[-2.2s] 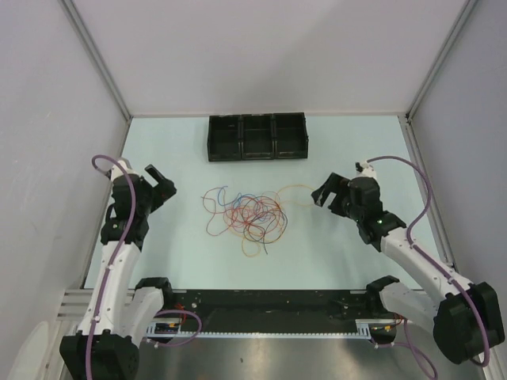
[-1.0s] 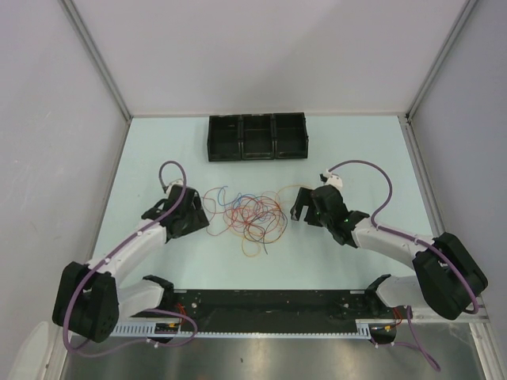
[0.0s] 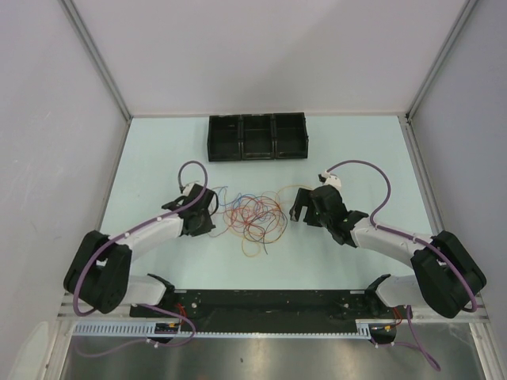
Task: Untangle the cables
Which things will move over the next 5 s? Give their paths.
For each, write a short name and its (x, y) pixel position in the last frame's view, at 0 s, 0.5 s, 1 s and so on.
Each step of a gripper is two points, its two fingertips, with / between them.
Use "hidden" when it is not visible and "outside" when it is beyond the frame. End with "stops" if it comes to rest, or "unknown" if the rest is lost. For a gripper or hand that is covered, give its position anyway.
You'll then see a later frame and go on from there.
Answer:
red cable: (242, 211) (230, 165) (240, 162) (246, 172) (252, 183) (253, 184) (237, 153) (219, 127) (213, 132) (225, 152) (232, 173)
blue cable: (245, 203) (242, 201) (230, 201) (228, 203) stops
orange cable: (252, 215) (249, 201) (246, 205) (247, 208) (249, 211) (249, 211) stops
robot's left gripper: (207, 229)/(207, 229) (197, 122)/(197, 122) (222, 102)/(222, 102) (241, 139)/(241, 139) (244, 141)/(244, 141) (246, 144)/(246, 144) (222, 89)/(222, 89) (162, 33)/(162, 33) (146, 44)/(146, 44) (195, 97)/(195, 97) (189, 115)/(189, 115)
robot's right gripper: (291, 211)/(315, 216) (291, 211)/(314, 215) (287, 188)/(309, 187) (265, 175)/(279, 170) (236, 180)/(250, 178) (238, 181)/(241, 181) (247, 193)/(247, 193) (272, 207)/(272, 207) (278, 210)/(290, 213) (281, 187)/(305, 187) (264, 194)/(287, 186)

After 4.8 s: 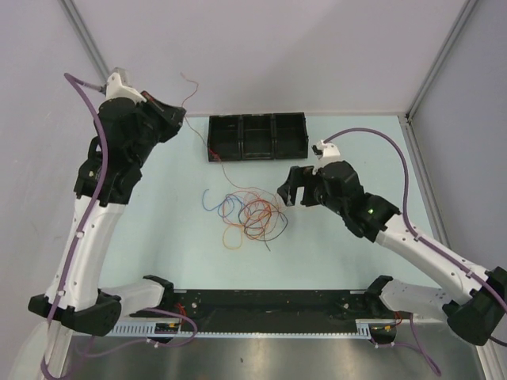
red cable: (228, 168) (236, 179) (240, 180) (238, 179) (240, 176) (241, 167) (247, 116) (276, 100) (288, 89) (292, 96) (291, 98)
robot's left gripper: (184, 109)/(184, 109) (194, 120)/(194, 120) (200, 127)/(200, 127) (202, 131)/(202, 131) (210, 155)/(210, 155) (227, 156)/(227, 156) (205, 180)/(224, 165) (190, 215)/(210, 205) (167, 206)/(189, 199) stops
robot's right gripper: (279, 190)/(304, 186) (250, 187)/(272, 179) (231, 174)/(249, 165) (228, 169)/(228, 169) (225, 139)/(225, 139) (226, 133)/(226, 133) (244, 67)/(244, 67) (267, 42)/(267, 42) (282, 35)/(282, 35) (290, 42)/(290, 42) (287, 48)/(287, 48)

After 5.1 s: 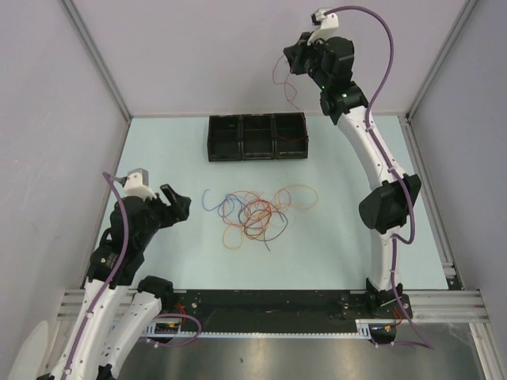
red cable: (291, 98) (290, 120) (291, 127) (292, 131) (291, 134) stops
blue cable: (226, 206) (226, 206) (226, 206) (226, 206) (226, 206) (226, 206) (226, 206) (226, 206) (226, 206) (227, 204) (225, 173)
robot's left gripper: (167, 204)/(189, 198) (167, 204)/(189, 198) (167, 203)/(189, 197) (167, 203)/(188, 197) (167, 203)/(188, 197) (167, 202)/(189, 197) (183, 206)/(205, 203) (211, 215)/(231, 214) (221, 213)/(234, 213) (229, 209)/(233, 210) (237, 153)/(237, 153)
robot's right gripper: (286, 50)/(286, 50) (283, 91)/(283, 91) (286, 97)/(286, 97) (291, 115)/(291, 115) (292, 134)/(292, 134) (286, 129)/(302, 129) (304, 130)/(324, 132) (294, 177)/(314, 179) (288, 188)/(308, 189) stops

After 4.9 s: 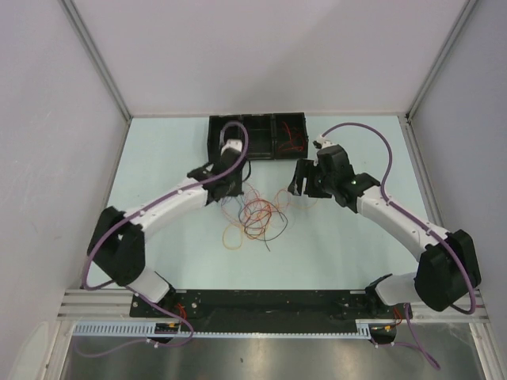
blue cable: (231, 199) (210, 108) (241, 153) (244, 162) (239, 162) (238, 168) (254, 172) (261, 167) (254, 144) (258, 127) (257, 127)
robot's left gripper: (234, 189)/(234, 189) (208, 83)/(208, 83) (241, 144)/(241, 144) (237, 127)/(237, 127) (235, 126)/(235, 126) (225, 128)/(225, 128) (249, 167)/(249, 167) (249, 183)/(264, 181) (203, 205)/(225, 203) (177, 210)/(201, 209) (177, 210)/(200, 209)
robot's right gripper: (289, 189)/(308, 190) (297, 175)/(316, 178) (291, 173)/(305, 168) (252, 184)/(264, 175) (229, 188)/(241, 179) (233, 180)/(233, 180) (247, 146)/(247, 146) (255, 131)/(255, 131) (261, 100)/(261, 100) (252, 93)/(252, 93) (254, 96)/(254, 96)

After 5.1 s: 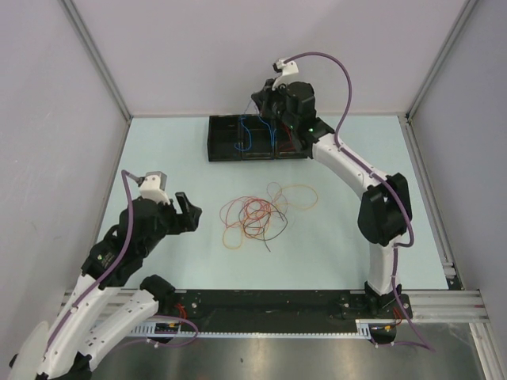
blue cable: (255, 128) (254, 124) (272, 108) (266, 119) (256, 127) (254, 131) (253, 131) (254, 131) (257, 132) stops
robot's right gripper: (253, 96)/(253, 96) (253, 92)/(253, 92) (268, 67)/(268, 67) (262, 87)/(262, 87) (251, 98)/(251, 98) (252, 108)/(252, 108) (259, 124)/(259, 124) (260, 138)/(260, 138) (265, 141)/(266, 141) (253, 128)/(270, 128) (281, 146)/(300, 148)

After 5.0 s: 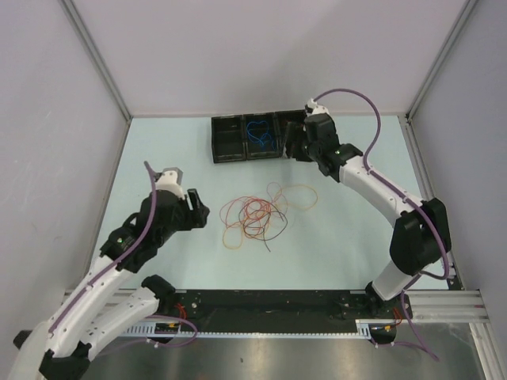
orange cable: (253, 213) (253, 213) (253, 213) (244, 203) (236, 193) (242, 185) (246, 193) (246, 199) (247, 201) (250, 202) (252, 201)
robot's left gripper: (189, 211)/(208, 210) (219, 224)/(238, 226) (225, 224)/(238, 226) (244, 191)/(244, 191) (197, 93)/(197, 93) (240, 134)/(240, 134) (250, 153)/(250, 153) (259, 160)/(259, 160) (264, 164)/(264, 164) (269, 165)/(269, 165) (269, 159)/(269, 159)
robot's right gripper: (281, 149)/(300, 151) (282, 179)/(301, 180) (282, 184)/(302, 185) (285, 182)/(305, 183) (300, 162)/(321, 164) (297, 165)/(314, 155) (280, 185)/(290, 163) (265, 186)/(271, 164) (257, 182)/(262, 161) (252, 180)/(255, 165) (244, 189)/(249, 170)

